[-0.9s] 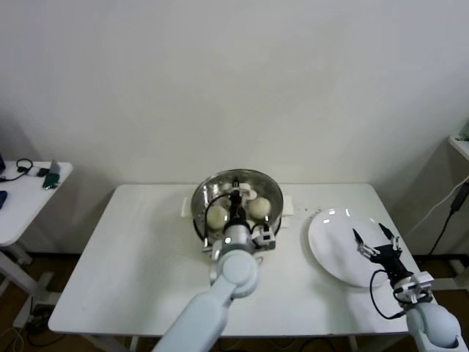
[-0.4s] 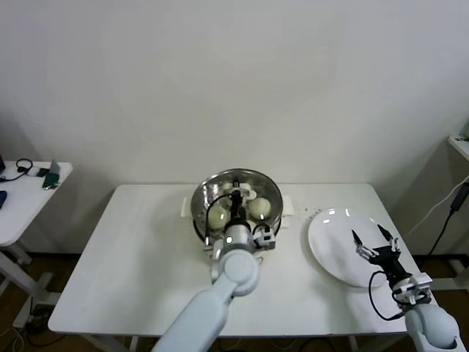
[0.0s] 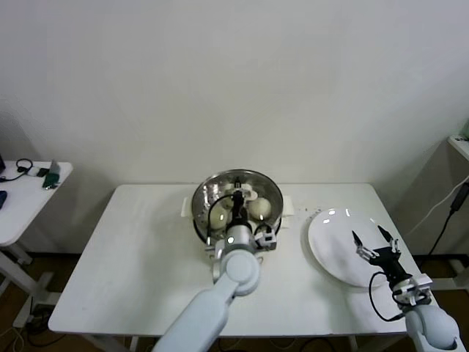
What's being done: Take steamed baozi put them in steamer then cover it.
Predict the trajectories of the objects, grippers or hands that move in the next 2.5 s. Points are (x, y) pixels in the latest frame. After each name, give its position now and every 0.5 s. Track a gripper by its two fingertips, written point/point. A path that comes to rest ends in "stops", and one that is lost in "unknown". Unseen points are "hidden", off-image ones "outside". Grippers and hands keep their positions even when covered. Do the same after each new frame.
robot's left gripper: (238, 178)/(238, 180) (238, 180)/(239, 182) (238, 177)/(239, 183) (233, 173)/(235, 191) (214, 176)/(222, 198) (137, 193)/(162, 210)

